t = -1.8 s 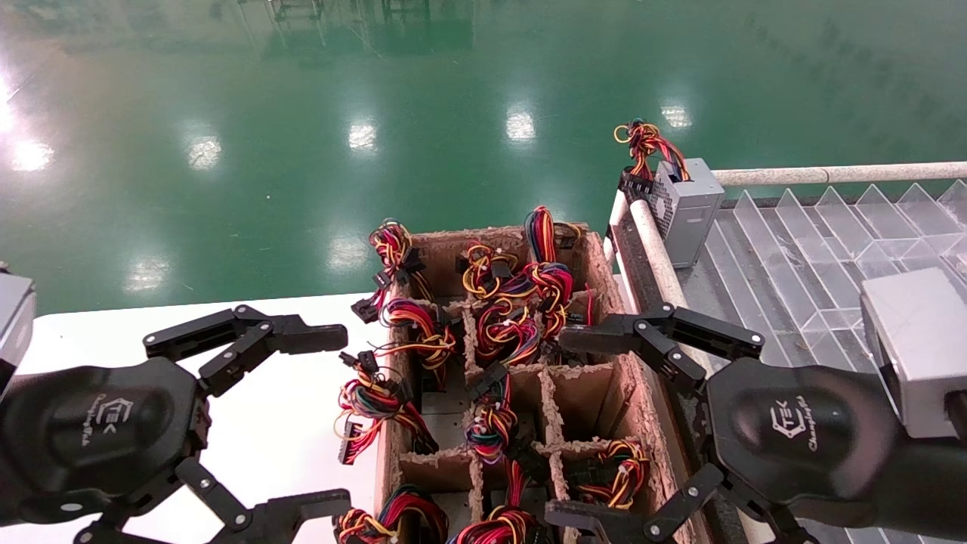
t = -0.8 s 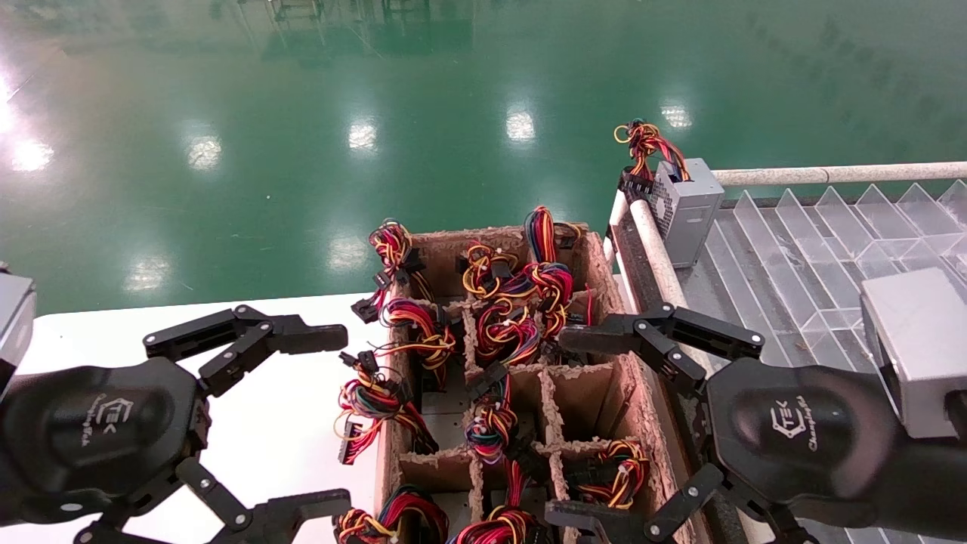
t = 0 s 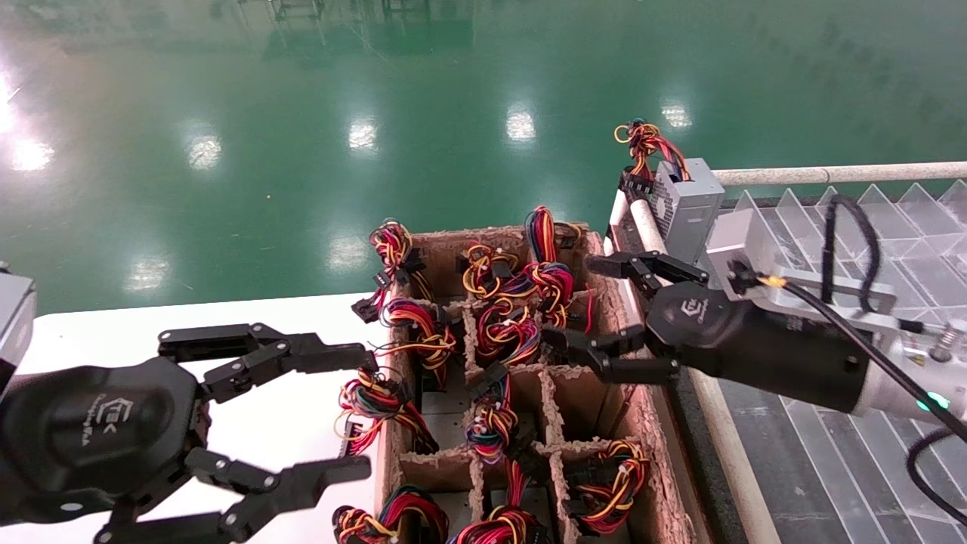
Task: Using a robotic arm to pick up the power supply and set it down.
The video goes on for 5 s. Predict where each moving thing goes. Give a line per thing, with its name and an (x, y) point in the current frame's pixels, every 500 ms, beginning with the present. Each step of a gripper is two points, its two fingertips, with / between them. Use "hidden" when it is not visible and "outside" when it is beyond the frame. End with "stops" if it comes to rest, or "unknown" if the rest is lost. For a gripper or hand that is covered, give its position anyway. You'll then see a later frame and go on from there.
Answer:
grey power supply with coloured cables: (567, 351) (567, 351) (567, 351) (567, 351) (586, 290) (661, 202) (705, 191) (728, 233) (722, 246) (706, 243) (700, 245)
robot's left gripper: (363, 477)/(360, 359) (375, 439)/(373, 387) (377, 418)/(377, 405) stops
robot's right gripper: (566, 343)/(595, 287) (550, 327)/(578, 286) (546, 311)/(564, 288) (559, 289)/(565, 281) (594, 150)/(598, 143) (714, 4)/outside (823, 50)/(831, 41) (799, 118)/(805, 110) (728, 118)/(733, 111) (700, 120)/(705, 114) (695, 130)/(699, 124)

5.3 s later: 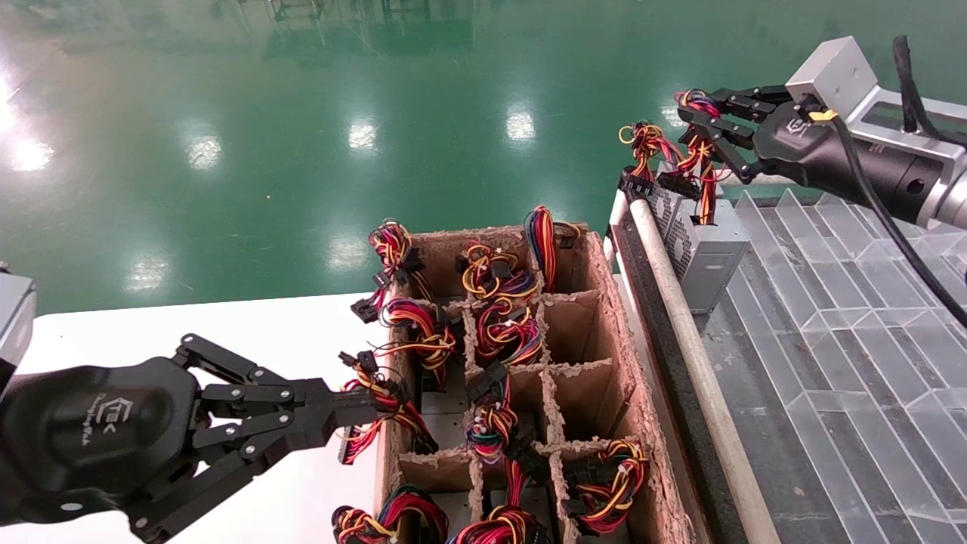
robot's left gripper: (377, 415)/(377, 408) (377, 415)/(377, 408) (377, 415)/(377, 408) (377, 416)/(377, 407) (376, 431)/(375, 393) (368, 465)/(365, 367) (352, 496)/(350, 348) (347, 503)/(346, 343) stops
robot's right gripper: (693, 123)/(699, 116) (689, 95)/(708, 72) (673, 127)/(711, 77) (645, 203)/(683, 132) (614, 306)/(640, 218) (590, 461)/(598, 338) outside/(584, 399) (586, 529)/(586, 387) (586, 523)/(587, 383) stops

